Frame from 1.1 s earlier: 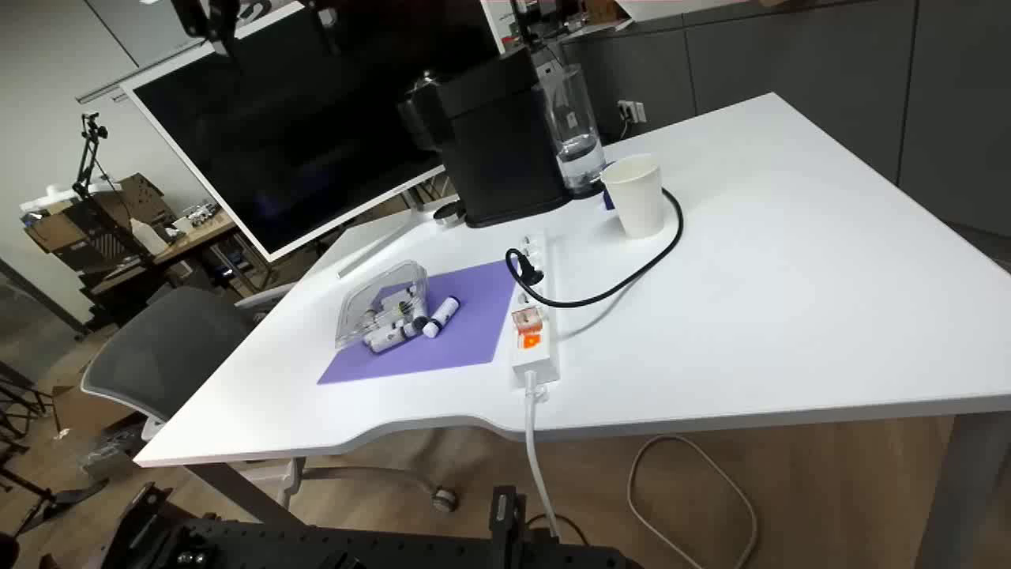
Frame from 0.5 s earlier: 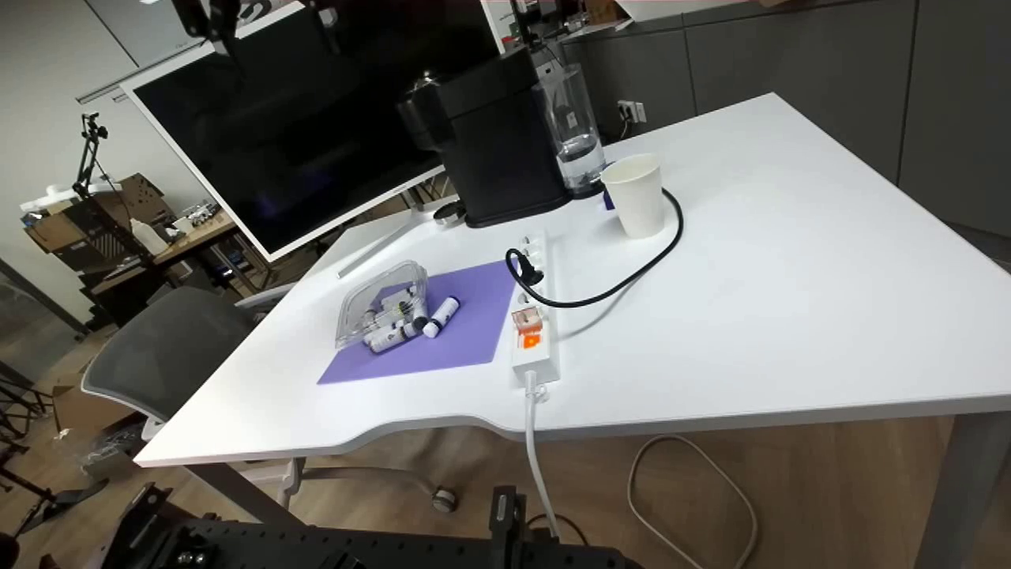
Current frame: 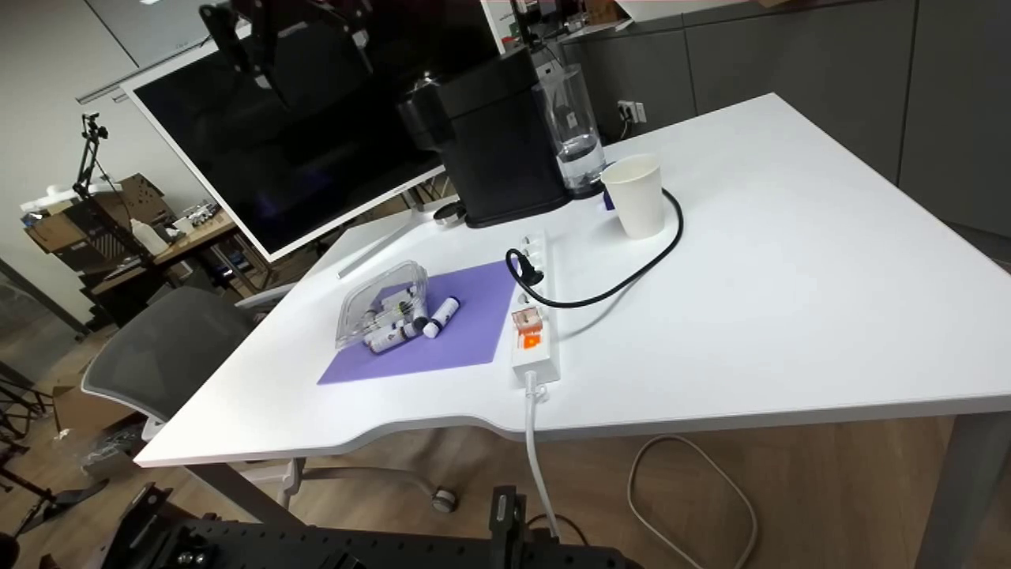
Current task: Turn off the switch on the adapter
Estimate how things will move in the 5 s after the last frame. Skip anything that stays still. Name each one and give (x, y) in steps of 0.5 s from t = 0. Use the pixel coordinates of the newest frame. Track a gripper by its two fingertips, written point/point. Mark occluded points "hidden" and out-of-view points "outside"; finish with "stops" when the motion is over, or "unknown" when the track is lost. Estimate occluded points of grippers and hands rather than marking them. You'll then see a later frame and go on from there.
gripper: (370, 76)/(300, 107) (447, 153)/(382, 188) (491, 248)/(446, 264) (494, 296)/(486, 298) (510, 320)/(510, 320) (512, 311)/(511, 311) (516, 320)/(516, 320) (527, 334)/(527, 334) stops

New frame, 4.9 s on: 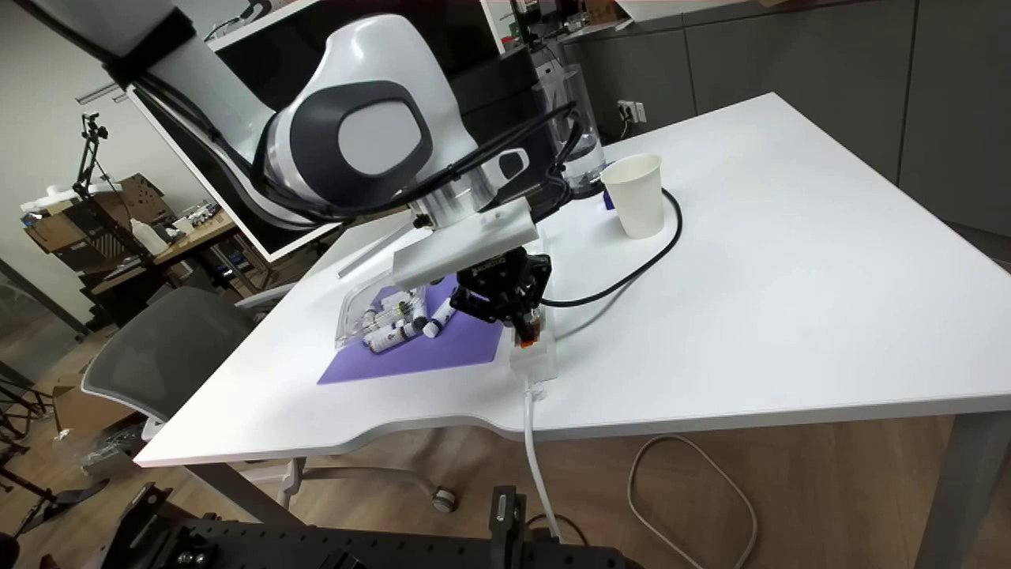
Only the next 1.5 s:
gripper: (532, 336)/(531, 337) (531, 335)/(530, 335) (499, 318)/(498, 318) (456, 230)/(433, 243)

